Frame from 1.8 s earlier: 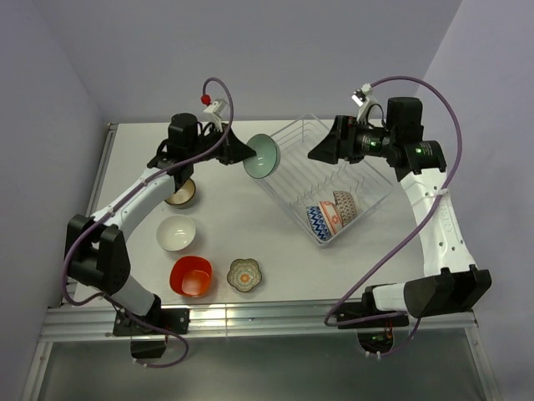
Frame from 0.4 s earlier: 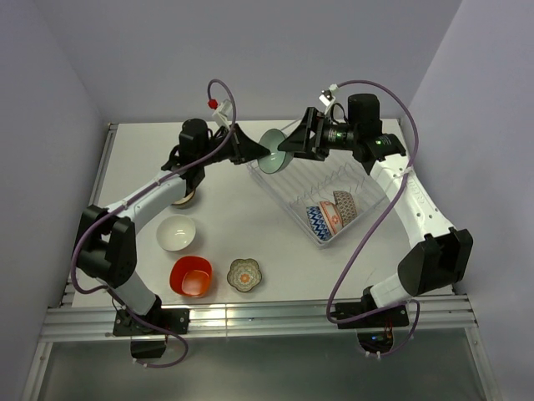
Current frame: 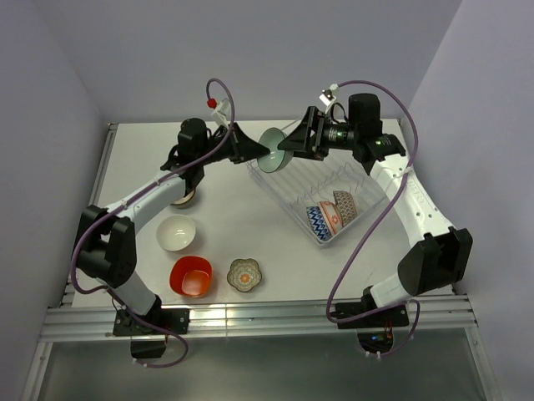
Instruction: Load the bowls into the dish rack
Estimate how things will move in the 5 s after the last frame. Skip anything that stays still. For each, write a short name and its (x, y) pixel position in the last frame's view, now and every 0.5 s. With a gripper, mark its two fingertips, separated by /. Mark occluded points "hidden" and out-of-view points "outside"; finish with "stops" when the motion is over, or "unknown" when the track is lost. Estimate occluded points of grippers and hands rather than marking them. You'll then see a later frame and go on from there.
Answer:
pale green bowl: (275, 150) (275, 150) (285, 150) (316, 149) (352, 174) (364, 185) (361, 191) (359, 193) stops
robot's left gripper: (269, 150)/(269, 150) (270, 151)/(270, 151) (268, 151)/(273, 150) (253, 147)/(266, 148) (247, 147)/(262, 152) (245, 146)/(260, 150) (245, 146)/(260, 150) (244, 148)/(259, 152) (240, 161)/(255, 168) (235, 200)/(243, 216) (244, 237)/(246, 254)
robot's right gripper: (278, 146)/(289, 153) (277, 146)/(287, 153) (277, 150)/(286, 156) (315, 146)/(328, 146) (355, 174)/(372, 167) (359, 187)/(376, 179) (355, 190)/(372, 183) (351, 193)/(368, 187) (349, 193)/(370, 186) (350, 173)/(372, 166) (345, 151)/(368, 147)

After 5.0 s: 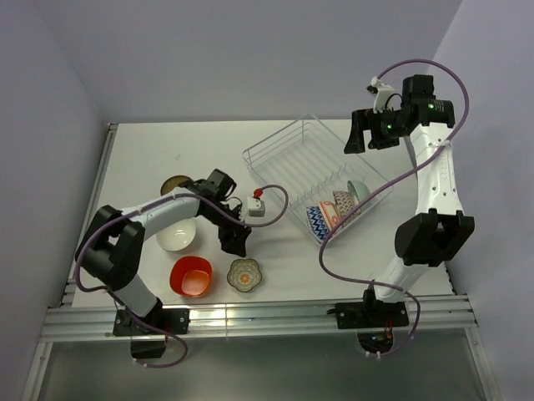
flower-shaped patterned bowl: (244, 275) (244, 275) (240, 272) (267, 188) (280, 147) (287, 149) (292, 152) stops
robot's left gripper: (244, 238)/(246, 255) (240, 254)/(238, 266) (241, 263)/(241, 264) (263, 181)/(264, 181) (275, 144)/(275, 144) (283, 147)/(284, 147) (289, 152)/(289, 152) stops
robot's right gripper: (345, 151)/(368, 147) (344, 152)/(367, 149) (338, 171)/(359, 170) (324, 162)/(340, 163) (300, 148)/(314, 148) (294, 143)/(307, 145) (291, 149)/(301, 150) (292, 150)/(301, 154) stops

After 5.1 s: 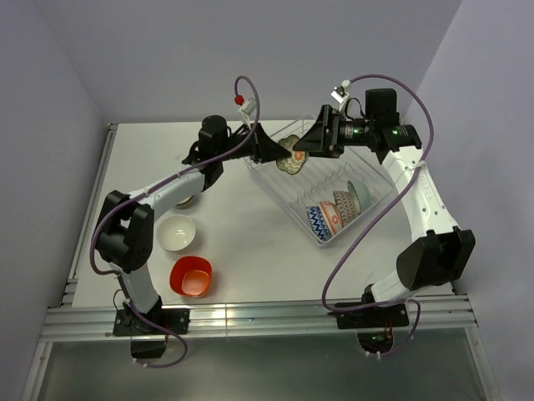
flower-shaped patterned bowl: (292, 155) (292, 152) (292, 149) (292, 150) (295, 147) (308, 145) (351, 151) (378, 163) (382, 170) (378, 174) (377, 180)
robot's left gripper: (290, 153)/(291, 153) (290, 151)/(291, 151) (290, 149)/(291, 149) (290, 150)/(291, 149) (288, 149)/(292, 148) (285, 149)/(293, 148) (279, 148)/(292, 150) (268, 148)/(282, 151) (267, 149)/(281, 152) (265, 153)/(279, 155) (264, 153)/(279, 156)
robot's right gripper: (294, 147)/(304, 153) (293, 149)/(305, 154) (294, 148)/(304, 152) (294, 148)/(302, 151) (297, 144)/(306, 147) (309, 144)/(319, 146) (355, 149)/(367, 151) (378, 163)/(391, 160) (379, 172)/(392, 168) (372, 179)/(384, 172) (374, 180)/(387, 174)

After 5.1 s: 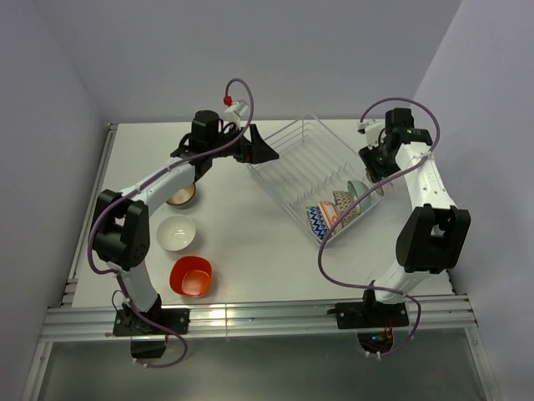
flower-shaped patterned bowl: (377, 180) (372, 187) (368, 191) stops
orange square bowl: (191, 277) (191, 277) (191, 277) (191, 277) (191, 277) (191, 277) (191, 277) (201, 267) (237, 200) (258, 168) (264, 171)
robot's left gripper: (264, 153)/(278, 155) (264, 153)/(278, 156) (261, 153)/(276, 156) (246, 152)/(261, 154) (199, 178)/(213, 196) (199, 235)/(194, 260) (205, 252)/(197, 271) (209, 259)/(209, 259) (242, 168)/(242, 168) (256, 156)/(256, 156) (260, 149)/(260, 149)
robot's right gripper: (373, 181)/(386, 174) (369, 187)/(382, 181) (365, 184)/(386, 176) (362, 163)/(389, 152) (361, 116)/(391, 107) (345, 131)/(371, 125) (337, 142)/(362, 141) (339, 137)/(363, 138) (333, 122)/(354, 127) (290, 143)/(309, 139) (277, 166)/(292, 162)

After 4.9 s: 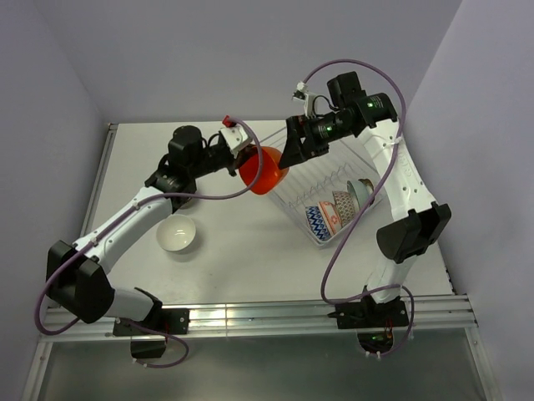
orange square bowl: (264, 170) (266, 174) (267, 176) (266, 178) (280, 162) (303, 141) (312, 132) (313, 129) (311, 132) (311, 136) (311, 137)
robot's left gripper: (259, 149)/(259, 149) (263, 153)/(263, 153) (264, 155)/(264, 155) (263, 150)/(267, 159) (255, 143)/(267, 166) (226, 116)/(252, 132) (188, 131)/(217, 129) (175, 142)/(204, 139) stops
robot's right gripper: (279, 166)/(295, 161) (273, 169)/(286, 165) (271, 172)/(285, 168) (271, 172)/(283, 168) (279, 161)/(294, 157) (300, 142)/(322, 131) (304, 143)/(323, 128) (301, 146)/(317, 131) (297, 149)/(311, 133) stops

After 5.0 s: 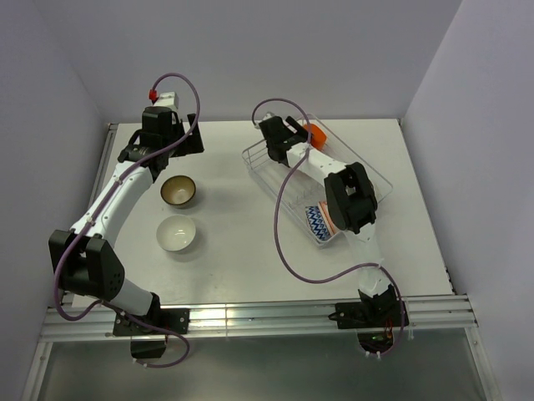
orange square bowl: (311, 137) (303, 146) (299, 154) (301, 153) (303, 151) (306, 147) stops
dark bowl with tan interior: (179, 191) (179, 191) (179, 191) (179, 191) (179, 191) (179, 191) (179, 191) (179, 191) (179, 191) (181, 191) (221, 152)
robot's left gripper: (172, 145)/(201, 141) (173, 146)/(201, 142) (174, 146)/(202, 143) (177, 148)/(205, 145) (177, 149)/(205, 146) (178, 149)/(206, 147) (166, 156)/(192, 152) (149, 185)/(171, 184) (159, 201)/(174, 199) (172, 196)/(173, 196) (213, 149)/(214, 149)
robot's right gripper: (299, 152)/(312, 136) (292, 161)/(308, 142) (279, 157)/(297, 140) (279, 154)/(288, 149) (284, 159)/(296, 153) (281, 161)/(301, 152) (278, 130)/(302, 119) (295, 115)/(321, 107) (296, 124)/(321, 118) (294, 125)/(318, 120) (272, 129)/(292, 128)

